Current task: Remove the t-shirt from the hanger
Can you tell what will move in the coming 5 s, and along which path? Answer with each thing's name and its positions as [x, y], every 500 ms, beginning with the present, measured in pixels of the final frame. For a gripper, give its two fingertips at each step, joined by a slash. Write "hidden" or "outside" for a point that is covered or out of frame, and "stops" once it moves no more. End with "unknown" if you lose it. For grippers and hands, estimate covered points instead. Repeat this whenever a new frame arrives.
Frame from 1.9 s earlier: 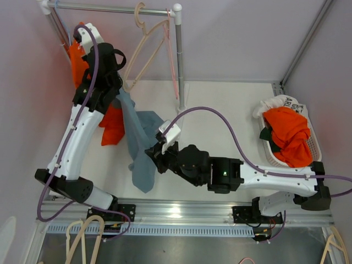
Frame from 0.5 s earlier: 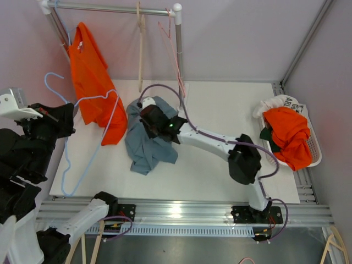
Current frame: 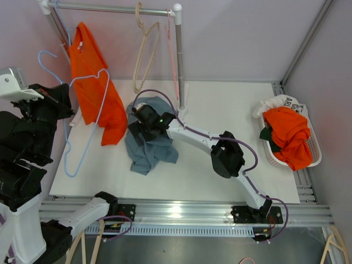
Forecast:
grey-blue t-shirt: [150, 136] [154, 140] [169, 158] [256, 92] [283, 104] [280, 113] [278, 122] [281, 122] stops
light blue wire hanger: [80, 112] [79, 103] [87, 88] [84, 73] [93, 57] [102, 50] [111, 43] [117, 42] [125, 42] [135, 48] [138, 48]
robot's left gripper: [67, 83]/[67, 83] [60, 75]/[60, 75] [76, 63]/[76, 63] [71, 43]/[71, 43] [93, 32]/[93, 32] [99, 26]/[99, 26] [106, 18]/[106, 18] [113, 16]/[113, 16] [123, 17]/[123, 17] [138, 31]/[138, 31] [126, 26]/[142, 28]
robot's right gripper: [139, 143]/[155, 134] [150, 147]/[152, 146] [178, 154]/[179, 154] [281, 63]/[282, 63] [304, 114]/[304, 115] [283, 132]/[283, 132] [281, 119]/[294, 133] [278, 84]/[295, 98] [271, 80]/[288, 92] [267, 80]/[284, 92] [265, 81]/[282, 92]

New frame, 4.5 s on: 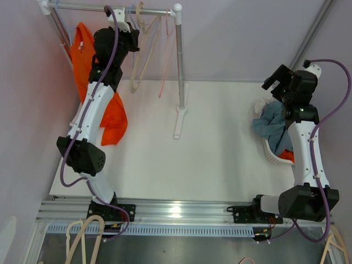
orange t-shirt: [97, 90] [97, 90] [97, 90] [97, 90] [97, 90] [97, 90] [98, 90] [100, 89] [102, 87] [104, 82] [105, 82]
robot's left gripper: [138, 31]/[138, 31] [126, 26]/[142, 28] [75, 21]/[101, 19] [56, 20]/[81, 14] [51, 29]/[73, 22] [55, 30]/[72, 25] [71, 34]/[81, 32] [73, 27]/[73, 27] [83, 19]/[83, 19] [88, 21]/[88, 21] [84, 28]/[84, 28]
robot's right gripper: [267, 80]/[284, 92] [264, 81]/[282, 92] [260, 73]/[278, 84] [257, 65]/[274, 74] [252, 66]/[269, 75] [249, 63]/[266, 72] [247, 65]/[263, 73] [245, 65]/[262, 73] [243, 65]/[260, 73] [240, 67]/[258, 73] [232, 70]/[250, 75]

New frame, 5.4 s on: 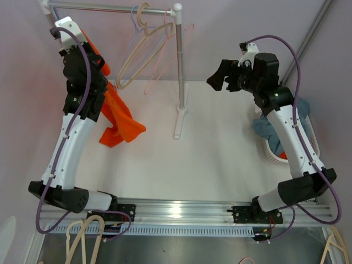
orange t-shirt: [106, 99] [108, 119] [113, 131] [120, 134] [129, 142] [132, 145] [132, 139] [136, 143] [136, 146] [137, 150] [152, 165]
light blue wire hanger: [88, 62] [92, 96] [96, 107] [102, 105] [105, 99] [104, 97] [99, 103] [88, 127] [83, 133] [81, 131] [81, 127]
robot's left gripper: [76, 42]/[76, 42] [77, 77]/[77, 77] [82, 87]/[82, 87] [88, 87]/[88, 87] [92, 84]/[92, 84] [89, 78]/[89, 78] [92, 78]/[92, 78] [86, 110]/[86, 110] [66, 111]/[66, 111] [65, 109]/[65, 109] [72, 107]/[72, 107]
robot's right gripper: [207, 81]/[224, 79] [163, 137]/[173, 121] [130, 157]/[138, 136] [129, 144]/[129, 144] [152, 155]/[152, 155] [165, 172]/[165, 172] [156, 163]/[156, 163] [144, 140]/[144, 140] [130, 151]/[145, 141] [135, 164]/[147, 151] [160, 176]/[160, 175]

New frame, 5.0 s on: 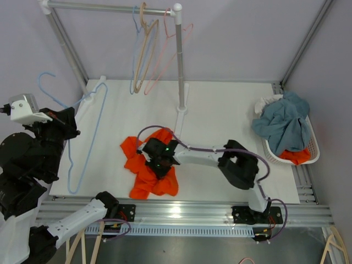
grey-blue t-shirt: [283, 122] [283, 122] [283, 122] [280, 123] [279, 118] [277, 114] stops
orange t-shirt: [152, 165] [222, 113] [280, 100] [280, 115] stops
light blue wire hanger: [81, 127] [77, 123] [75, 107] [84, 79] [93, 63] [101, 53] [112, 45] [122, 43] [130, 50] stops
white laundry basket: [288, 133] [288, 133] [288, 133] [288, 130] [286, 125] stops
robot's left gripper: [72, 107]/[72, 107] [68, 102]/[68, 102] [66, 87]/[66, 87] [78, 59]/[78, 59] [93, 49]/[93, 49] [99, 36]/[99, 36] [112, 28]/[112, 28] [122, 26]/[122, 26] [127, 29]/[128, 29] [111, 29]/[134, 28] [92, 42]/[117, 36]
robot's right gripper: [160, 176]/[160, 175] [238, 98]/[239, 98] [296, 96]/[297, 97] [286, 136]/[286, 137] [282, 124]/[293, 138] [289, 86]/[306, 101] [273, 84]/[292, 95] [262, 83]/[282, 92] [260, 86]/[280, 94] [257, 87]/[276, 95] [248, 85]/[267, 92]

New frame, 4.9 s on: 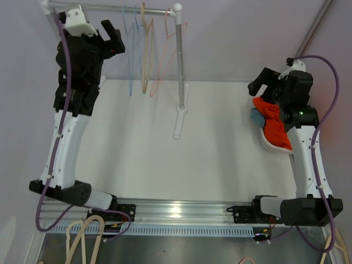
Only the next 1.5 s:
robot's left gripper: [93, 36]/[118, 30] [108, 102]/[130, 96] [111, 137]/[130, 130] [114, 143]/[133, 137]
robot's right gripper: [250, 85]/[269, 92] [227, 106]/[243, 109] [215, 122]/[232, 121] [215, 126]/[232, 125]

